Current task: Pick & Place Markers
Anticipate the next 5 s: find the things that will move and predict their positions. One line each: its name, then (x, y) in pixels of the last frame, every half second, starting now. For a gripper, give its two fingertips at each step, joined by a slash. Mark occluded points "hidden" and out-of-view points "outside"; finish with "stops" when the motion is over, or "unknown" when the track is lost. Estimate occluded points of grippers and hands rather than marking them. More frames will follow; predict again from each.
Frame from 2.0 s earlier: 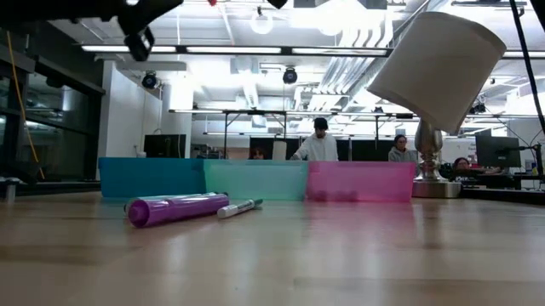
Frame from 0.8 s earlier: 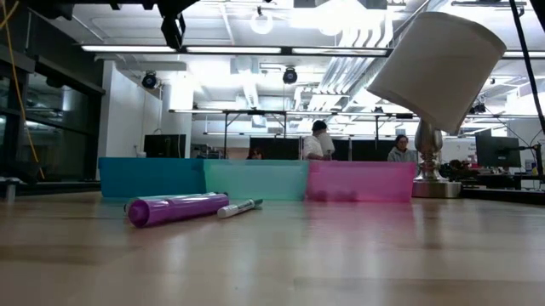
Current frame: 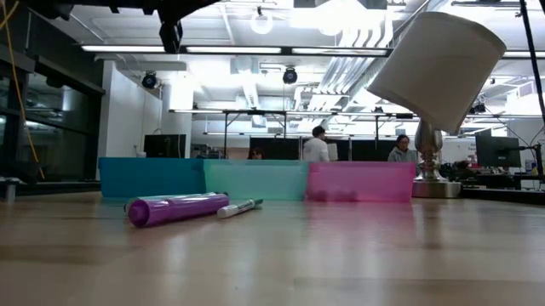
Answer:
marker with red tip: hidden (191, 79) (178, 111) (164, 142) (157, 152) (153, 154) hidden hidden hidden hidden hidden
robot's left gripper: outside (209, 81)/(210, 79) (186, 119)/(187, 117) (172, 148)/(174, 146) (170, 156)/(172, 155) (157, 165)/(160, 164) (159, 166)/(170, 162) (187, 124)/(195, 119) (192, 74)/(198, 69) (188, 41)/(189, 35) (178, 26)/(176, 18)
robot's right gripper: outside outside (292, 2)/(307, 13) (303, 22)/(317, 30) (319, 44)/(333, 49) (331, 55)/(342, 57) (331, 54)/(341, 57) (335, 74)/(341, 80) (334, 125)/(350, 131) (284, 129)/(311, 147) (265, 115)/(292, 134)

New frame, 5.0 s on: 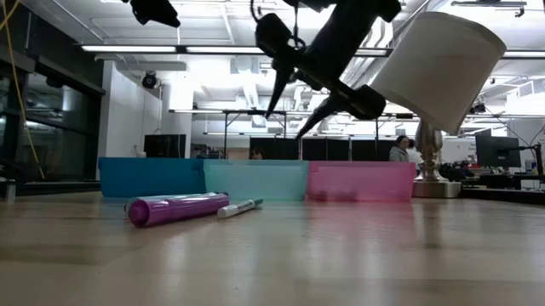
white marker with green cap: (239, 208) (239, 208) (239, 208) (239, 208) (239, 208) (254, 209) (264, 210) (267, 206) (268, 201) (263, 161) (257, 126)
robot's left gripper: (178, 26)/(176, 18) (143, 27)/(142, 19) (109, 18)/(102, 6) (93, 25)/(84, 13) stops
robot's right gripper: (265, 115)/(292, 134) (252, 131)/(283, 143) (220, 136)/(253, 147) (226, 186)/(265, 190) (245, 218)/(286, 218) (258, 221)/(290, 219) (269, 221)/(274, 221) (268, 218)/(272, 218) (267, 208)/(270, 208) (260, 167)/(263, 167) (256, 117)/(258, 118)

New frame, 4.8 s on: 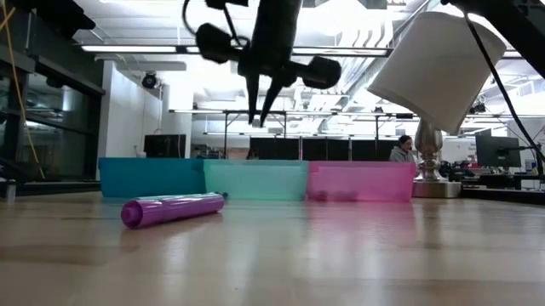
white marker with green cap: (256, 123) (258, 131) (253, 154) (250, 173) hidden hidden hidden hidden hidden hidden hidden
purple highlighter: (171, 211) (171, 211) (171, 211) (171, 211) (171, 211) (171, 211) (171, 211) (171, 211) (178, 213) (188, 214) (200, 215)
robot's left gripper: (92, 26)/(83, 15) (98, 24)/(91, 11) (102, 31)/(100, 18) (103, 33)/(102, 20) (103, 33)/(101, 21) (101, 35)/(99, 23) (99, 31)/(95, 18) (90, 21)/(82, 6) (88, 22)/(80, 7) (87, 24)/(78, 10) (84, 27)/(76, 13)
robot's right gripper: (255, 124)/(257, 125) (257, 126)/(259, 126) (246, 146)/(248, 147) (245, 168)/(251, 170) (237, 162)/(246, 166) (224, 117)/(234, 123) (202, 96)/(217, 104) (214, 110)/(243, 119) (190, 159)/(229, 170) (176, 203)/(219, 215) (199, 220)/(251, 229)

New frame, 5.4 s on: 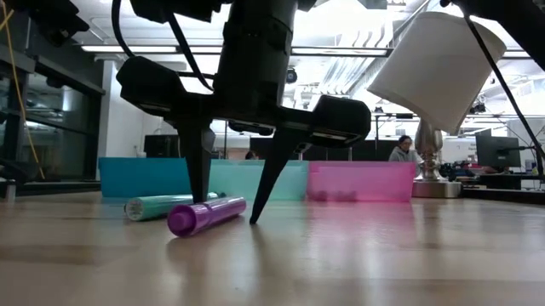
purple highlighter: (205, 216) (232, 215) (259, 215) (285, 214) (314, 138) (321, 132) (333, 152) (348, 174) (360, 193) (364, 196) (364, 196)
robot's left gripper: (86, 28)/(77, 14) (86, 28)/(77, 14) (81, 32)/(72, 18) (80, 33)/(71, 19) (81, 34)/(73, 21) (83, 37)/(75, 23) stops
robot's right gripper: (205, 222)/(256, 230) (223, 226)/(272, 230) (250, 228)/(264, 229) (261, 207)/(274, 208) (301, 133)/(309, 132) (316, 134)/(322, 133) (327, 141)/(331, 140) (346, 174)/(351, 173) (336, 182)/(357, 176) (314, 143)/(335, 143) (262, 117)/(284, 125)

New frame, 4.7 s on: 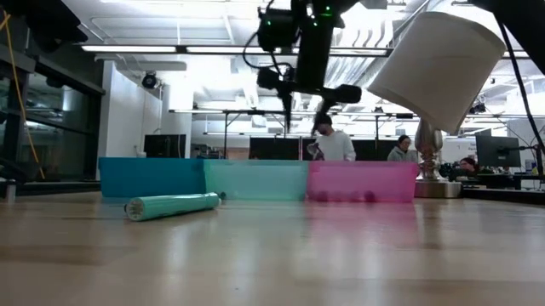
mint green highlighter: (171, 207) (171, 207) (171, 207) (171, 207) (171, 207) (171, 207) (183, 207) (214, 209) (235, 211) (249, 212) (277, 170)
red Expo marker: hidden hidden hidden hidden hidden hidden (158, 204) (146, 203) (135, 202) (125, 201) (130, 201)
blue Expo marker: hidden hidden hidden hidden hidden hidden (181, 206) (194, 207) stops
robot's left gripper: (84, 39)/(79, 26) (82, 39)/(76, 25) (81, 37)/(74, 23) (80, 37)/(73, 23) (81, 37)/(74, 23) (79, 38)/(72, 25) (78, 39)/(70, 26) (77, 39)/(69, 26) stops
robot's right gripper: (291, 132)/(312, 136) (240, 109)/(264, 120) (182, 110)/(210, 130) (181, 126)/(213, 146) (164, 155)/(194, 169) (170, 169)/(200, 180) (170, 201)/(201, 211) (210, 215)/(244, 220) (224, 218)/(256, 222) (254, 222)/(278, 222) (263, 222)/(275, 222)

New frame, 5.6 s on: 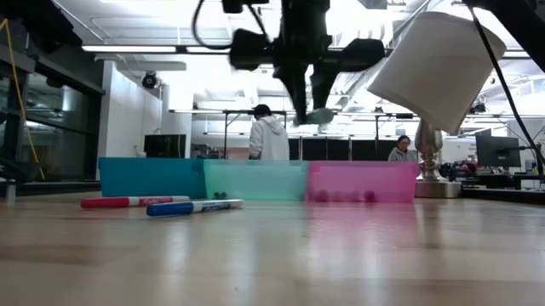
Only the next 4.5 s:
mint green highlighter: (313, 117) (320, 122) (342, 153) (349, 175) (352, 194) stops
robot's left gripper: (78, 43)/(71, 31) (80, 45)/(75, 33) (80, 46)/(75, 33) (81, 47)/(77, 35) (81, 48)/(77, 35) (81, 48)/(77, 35) (81, 47)/(77, 35) (72, 59)/(68, 45) (93, 89)/(95, 76) (116, 111)/(122, 99)
robot's right gripper: (306, 127)/(314, 127) (317, 123)/(322, 122) (337, 152)/(342, 150) (345, 182)/(350, 181) (339, 182)/(355, 177) (332, 153)/(347, 151) (299, 106)/(312, 109) (287, 61)/(288, 62) (345, 48)/(345, 48) (379, 9)/(379, 9)

